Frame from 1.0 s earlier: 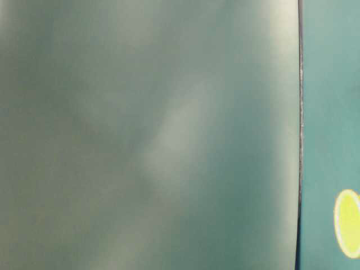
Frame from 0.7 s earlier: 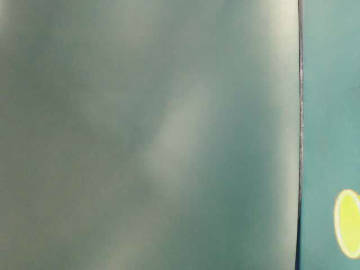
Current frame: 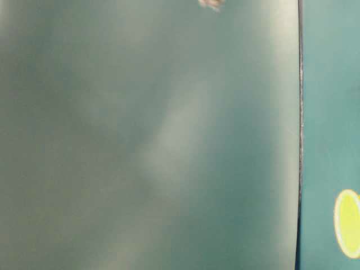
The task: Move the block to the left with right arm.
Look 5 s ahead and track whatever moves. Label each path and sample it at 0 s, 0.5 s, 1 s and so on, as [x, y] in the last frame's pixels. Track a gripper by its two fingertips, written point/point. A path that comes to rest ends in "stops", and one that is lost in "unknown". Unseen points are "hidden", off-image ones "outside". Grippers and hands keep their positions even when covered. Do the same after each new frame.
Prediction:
orange block: hidden hidden hidden hidden [271, 128] [259, 229] hidden hidden hidden hidden hidden
robot gripper: [219, 11]/[224, 2] [316, 52]/[332, 43] [359, 54]/[359, 48] [318, 88]/[320, 84] [277, 124]/[281, 121] [264, 228]/[261, 228] outside outside outside outside outside

